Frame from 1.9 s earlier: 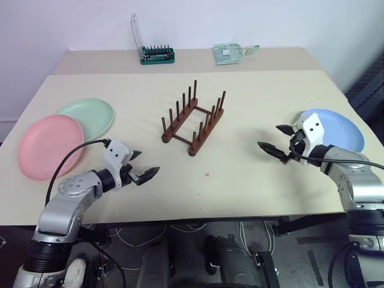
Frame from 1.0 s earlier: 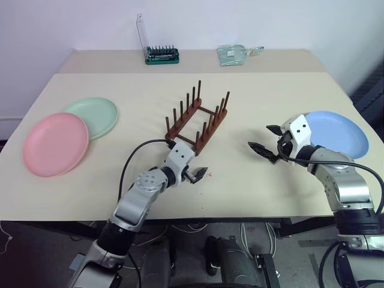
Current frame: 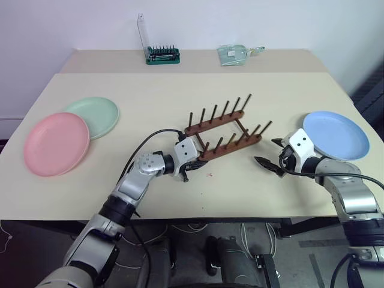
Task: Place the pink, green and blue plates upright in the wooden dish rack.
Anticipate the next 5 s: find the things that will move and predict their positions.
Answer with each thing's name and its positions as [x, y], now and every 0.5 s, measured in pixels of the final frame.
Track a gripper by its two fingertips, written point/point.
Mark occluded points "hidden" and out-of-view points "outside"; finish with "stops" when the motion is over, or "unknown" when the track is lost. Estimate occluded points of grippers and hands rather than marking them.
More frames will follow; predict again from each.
wooden dish rack: [226, 130] [234, 135] [231, 133] [231, 127] [225, 114] [220, 111] [221, 112] [225, 113] stops
pink plate: [56, 145] [55, 145] [51, 147] [53, 147] [54, 146] [50, 149] [50, 148] [54, 145] [60, 146] [67, 123] [126, 74]
green plate: [89, 119] [87, 119] [83, 121] [86, 121] [86, 121] [82, 123] [83, 122] [87, 120] stops
blue plate: [336, 135] [335, 135] [330, 133] [331, 134] [331, 134] [327, 132] [328, 133] [331, 136] stops
left gripper: [200, 153]/[208, 161] [204, 150]/[209, 161] [194, 149]/[200, 160] [199, 144]/[208, 153] [193, 129]/[200, 135] [174, 121]/[185, 126] [115, 132]/[124, 138] [41, 161]/[49, 168] [33, 169]/[39, 176] [34, 143]/[40, 150] [87, 83]/[91, 91]
right gripper: [271, 140]/[254, 157] [279, 145]/[262, 160] [278, 150]/[270, 158] [265, 140]/[256, 146] [254, 127]/[247, 132] [252, 132]/[245, 135] [227, 135]/[222, 148] [211, 128]/[202, 152] [210, 130]/[200, 155] [211, 129]/[201, 155] [194, 100]/[186, 133]

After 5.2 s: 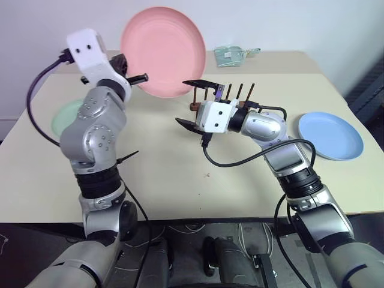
pink plate: [163, 52] [197, 63] [203, 58] [243, 56] [266, 62] [263, 64] [256, 75] [253, 87] [253, 89] [255, 89] [259, 90]
green plate: [83, 120] [83, 120] [83, 120] [83, 120] [81, 121] [80, 122] [81, 121] [80, 122] [80, 122] [82, 121] [93, 115]
left gripper: [124, 55]/[126, 64] [157, 60]/[160, 68] [130, 36]/[133, 48] [160, 86]/[168, 99] [204, 139]/[215, 155] [202, 141]/[213, 156] [204, 141]/[215, 156] [200, 132]/[212, 146] [147, 111]/[159, 122] [76, 107]/[82, 116] [77, 125]/[82, 132]
right gripper: [182, 82]/[175, 119] [187, 91]/[189, 97] [193, 89]/[196, 96] [235, 68]/[237, 74] [264, 54]/[265, 59] [261, 52]/[262, 57] [256, 59]/[256, 64] [264, 52]/[264, 58] [248, 51]/[243, 68] [194, 86]/[183, 113] [190, 92]/[180, 118]

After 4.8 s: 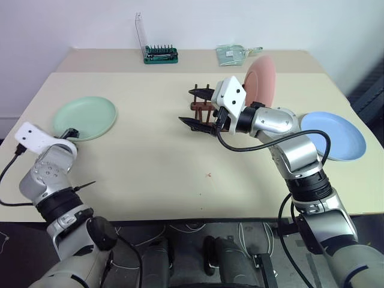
green plate: [85, 119] [105, 109] [151, 74] [190, 57] [196, 55] [210, 57] [227, 59] [232, 72] [228, 83] [228, 86] [229, 88]
left gripper: [71, 128]/[77, 135] [84, 121]/[89, 126] [123, 86]/[127, 92] [156, 70]/[160, 77] [150, 49]/[156, 56] [164, 74]/[173, 82] [186, 110]/[197, 119] [198, 129]/[209, 139] [200, 131]/[212, 142] [205, 133]/[216, 144] [214, 137]/[224, 150]
right gripper: [188, 91]/[178, 118] [193, 94]/[182, 120] [192, 81]/[183, 112] [190, 72]/[186, 100] [190, 80]/[191, 91] [204, 70]/[206, 77] [222, 56]/[222, 62] [228, 61]/[227, 67] [223, 63]/[219, 67] [236, 72]/[229, 77] [275, 98]/[266, 106]

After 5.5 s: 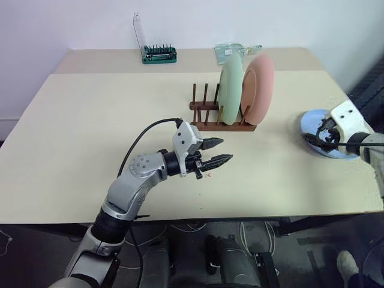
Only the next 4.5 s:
blue plate: [333, 134] [308, 94] [277, 43] [220, 6] [209, 44] [199, 78] [199, 85] [202, 89] stops
left gripper: [224, 140]/[233, 155] [214, 134]/[224, 148] [200, 125]/[211, 137] [176, 113]/[188, 124] [169, 119]/[181, 130] [164, 126]/[175, 136] [166, 127]/[177, 137] [165, 129]/[176, 140] [154, 134]/[165, 144] [134, 136]/[146, 144]
right gripper: [314, 124]/[302, 136] [293, 90]/[284, 96] [264, 40]/[258, 42] [215, 0]/[211, 0] [204, 30]/[202, 33] [195, 57]/[194, 62] [196, 48]/[190, 52] [252, 40]/[235, 52] [297, 102]/[279, 118] [290, 121]/[274, 136]

